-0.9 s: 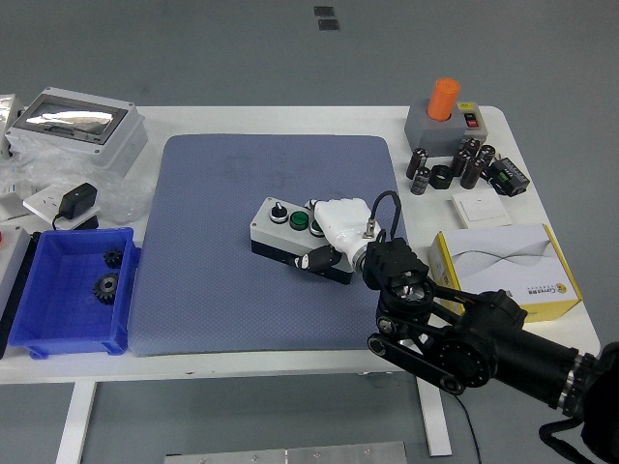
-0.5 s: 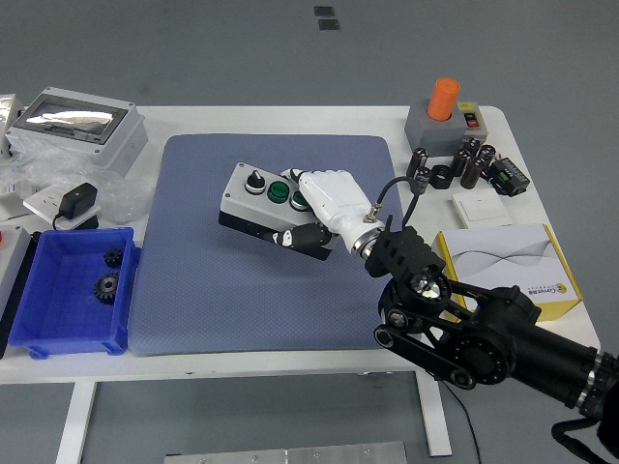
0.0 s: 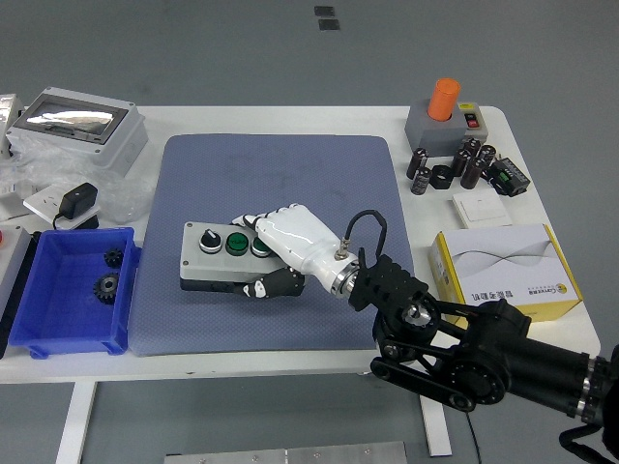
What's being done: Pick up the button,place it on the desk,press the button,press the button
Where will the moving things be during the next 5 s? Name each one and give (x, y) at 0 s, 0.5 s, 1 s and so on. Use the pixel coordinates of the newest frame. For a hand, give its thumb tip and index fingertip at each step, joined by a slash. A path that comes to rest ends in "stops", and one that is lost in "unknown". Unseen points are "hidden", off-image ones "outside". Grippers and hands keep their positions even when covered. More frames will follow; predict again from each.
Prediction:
grey push-button control box: (243, 258) (259, 262) (267, 261) (273, 260) stops
white and black robot hand: (236, 289)/(232, 224) (251, 291)/(249, 229) (260, 290)/(258, 229) (266, 288)/(259, 221) (283, 275)/(271, 195) (309, 261)/(301, 188) (314, 264)/(309, 223) (311, 261)/(307, 242) (305, 220)/(299, 209) (322, 175)/(316, 161) (393, 168)/(402, 131)

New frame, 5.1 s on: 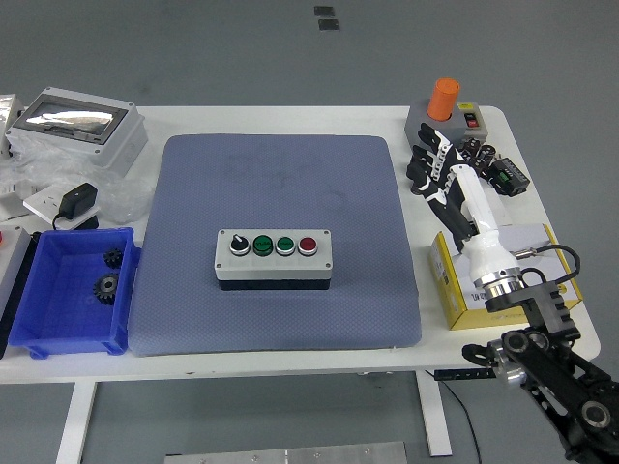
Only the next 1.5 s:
white and black robot hand: (410, 167)/(422, 126) (433, 153)/(450, 115) (409, 171)/(427, 135) (396, 181)/(421, 138)

